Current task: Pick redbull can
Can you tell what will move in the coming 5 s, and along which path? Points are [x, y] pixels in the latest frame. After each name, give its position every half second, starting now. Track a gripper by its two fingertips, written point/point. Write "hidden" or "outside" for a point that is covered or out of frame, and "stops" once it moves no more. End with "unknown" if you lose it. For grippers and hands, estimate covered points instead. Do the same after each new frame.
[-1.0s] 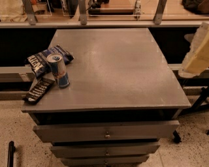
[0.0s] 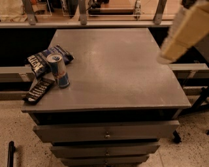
blue and silver Red Bull can: [58, 71] [58, 71] [58, 71] [58, 71] [58, 71] [58, 71] [58, 71] [58, 71] [58, 71] [58, 68] [61, 66]
robot gripper: [163, 61]/[186, 3] [103, 46]/[114, 0] [70, 44]/[73, 0] [71, 46]/[74, 0] [70, 59]/[73, 11] [68, 72]/[72, 26] [65, 78]/[72, 37] [57, 77]/[63, 41] [49, 77]/[55, 46] [47, 70]/[51, 51] [50, 66]/[56, 50]

